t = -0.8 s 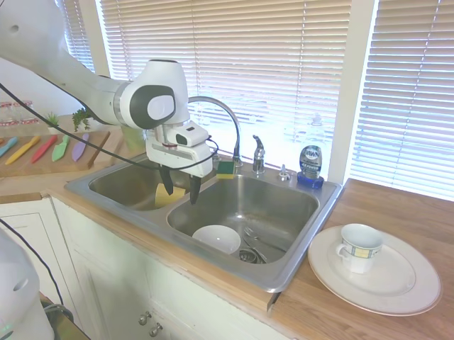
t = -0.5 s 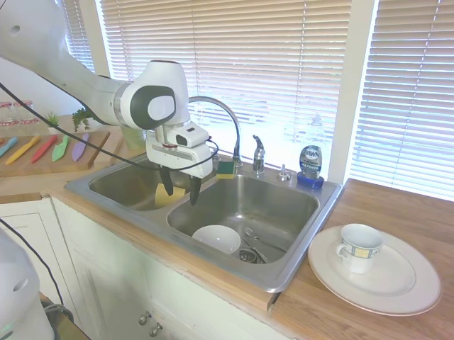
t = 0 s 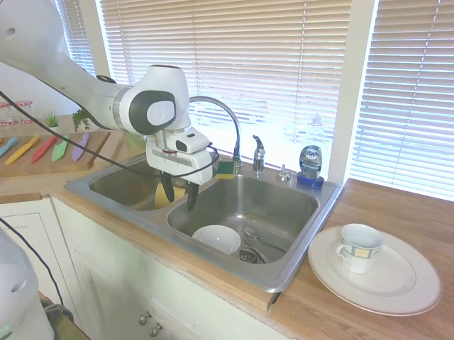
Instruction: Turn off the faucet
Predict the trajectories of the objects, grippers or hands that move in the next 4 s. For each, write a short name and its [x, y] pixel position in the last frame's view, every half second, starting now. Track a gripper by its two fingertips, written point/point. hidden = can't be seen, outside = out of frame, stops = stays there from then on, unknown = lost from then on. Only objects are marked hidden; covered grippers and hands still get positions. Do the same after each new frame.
gripper: [193, 207]/[172, 198] [188, 206]/[176, 201] [206, 168]/[203, 167] [240, 136]/[240, 136] [256, 125]/[256, 125] [258, 129]/[258, 129] [257, 138]/[257, 138] [253, 150]/[253, 150] [238, 171]/[238, 171]

